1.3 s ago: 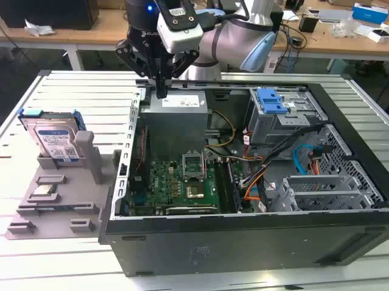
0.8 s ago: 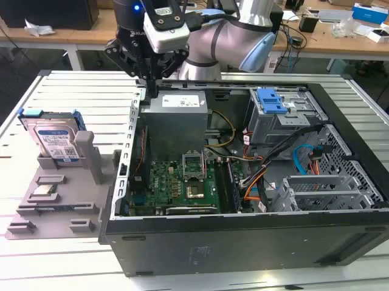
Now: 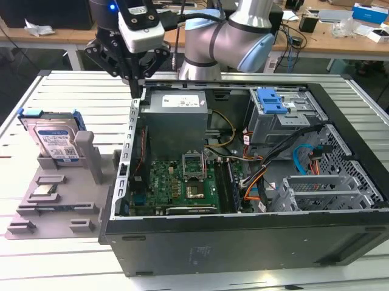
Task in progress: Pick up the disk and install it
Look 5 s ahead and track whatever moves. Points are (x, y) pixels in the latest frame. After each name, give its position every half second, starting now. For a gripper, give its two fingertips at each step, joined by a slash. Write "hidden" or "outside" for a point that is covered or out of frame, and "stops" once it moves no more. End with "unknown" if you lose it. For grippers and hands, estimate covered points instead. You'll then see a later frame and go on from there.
black robot gripper: (134, 98)/(139, 98) (123, 98)/(128, 98) (112, 98)/(117, 98) (101, 98)/(106, 98) (91, 98)/(95, 98) (80, 98)/(84, 98) (68, 98)/(73, 98) (61, 98)/(66, 98) (53, 98)/(58, 98) (45, 98)/(50, 98) (37, 98)/(42, 98)

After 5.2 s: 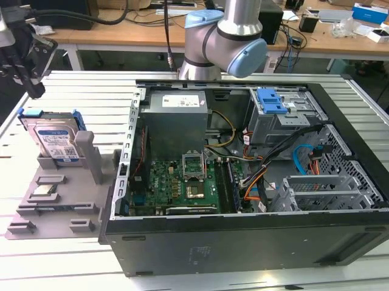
black robot gripper: (34, 98)/(39, 98) (25, 98)/(30, 98) (15, 99)/(20, 98) (8, 99)/(13, 98) outside outside outside outside outside outside outside

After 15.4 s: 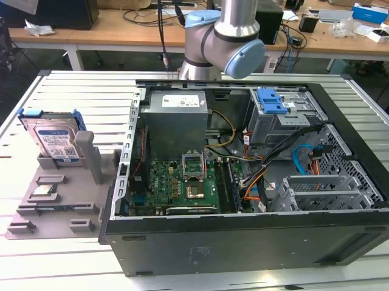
black robot gripper: outside (7, 99)/(20, 84) (11, 99)/(23, 85) (15, 100)/(27, 85) (19, 102)/(30, 86) (21, 103)/(33, 88) (23, 105)/(34, 90) (26, 107)/(36, 92) (28, 109)/(38, 93) (30, 111)/(40, 96) (31, 113)/(42, 98)

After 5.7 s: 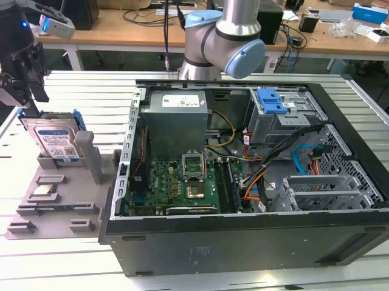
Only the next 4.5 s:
black robot gripper: (33, 116)/(44, 101) (36, 119)/(46, 105) (40, 122)/(49, 108) (42, 126)/(51, 111) (45, 130)/(53, 114) (47, 132)/(54, 117) (47, 135)/(55, 119) (48, 137)/(56, 122) (49, 137)/(55, 124) (50, 136)/(55, 126)

